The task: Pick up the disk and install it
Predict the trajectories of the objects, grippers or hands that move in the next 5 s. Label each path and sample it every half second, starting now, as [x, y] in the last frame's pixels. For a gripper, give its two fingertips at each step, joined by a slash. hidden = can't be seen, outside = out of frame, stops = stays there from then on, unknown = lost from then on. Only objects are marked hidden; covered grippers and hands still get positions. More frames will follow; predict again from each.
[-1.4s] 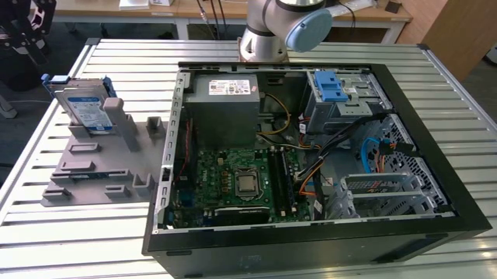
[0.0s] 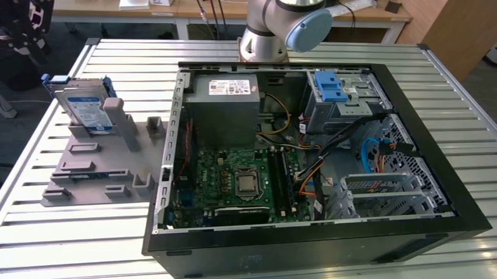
gripper: [40, 63]/[40, 63] [40, 63]/[40, 64] [41, 64]/[40, 64] [42, 64]/[42, 64] [42, 65]/[42, 65] [43, 66]/[43, 66] [45, 64]/[41, 68] [49, 61]/[38, 72] [52, 60]/[38, 76] [55, 63]/[42, 79] [58, 65]/[46, 81]

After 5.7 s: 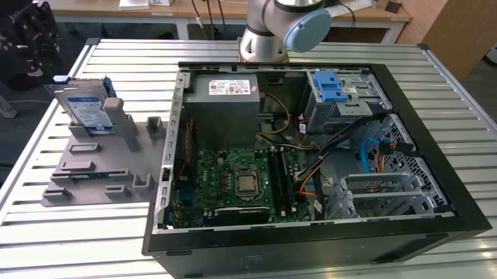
gripper: [58, 68]/[47, 84] [58, 70]/[47, 86] [59, 70]/[49, 86] [60, 70]/[50, 86] [62, 71]/[52, 87] [64, 74]/[54, 89] [65, 77]/[56, 92] [67, 79]/[57, 95] [68, 82]/[59, 96] [68, 85]/[61, 98] [69, 87]/[62, 99]

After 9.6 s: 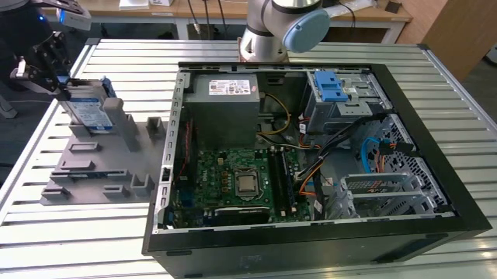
hard disk in blue caddy: [85, 105] [84, 103] [83, 101] [82, 100] [81, 99] [81, 98] [81, 98] [80, 95] [78, 93] [77, 91] [76, 88]
gripper: [69, 90]/[63, 100] [68, 88]/[62, 98] [67, 87]/[61, 96] [65, 85]/[59, 94] [65, 84]/[59, 94] [65, 84]/[59, 94] [64, 83]/[58, 92] [62, 80]/[57, 90] [61, 78]/[55, 87] [59, 75]/[53, 84] [57, 72]/[51, 82]

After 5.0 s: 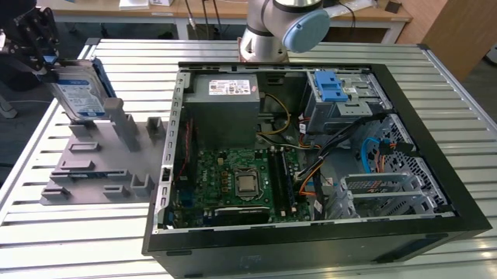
hard disk in blue caddy: [76, 88] [75, 86] [74, 84] [73, 83] [72, 81] [71, 79] [70, 77] [70, 76] [69, 74] [68, 72] [67, 70]
gripper: [57, 72]/[51, 82] [56, 70]/[49, 79] [54, 68]/[48, 77] [53, 66]/[46, 75] [52, 64]/[45, 73] [50, 62]/[44, 71] [49, 60]/[42, 70] [48, 59]/[41, 68] [47, 57]/[40, 67] [46, 55]/[39, 65] [45, 53]/[37, 63]

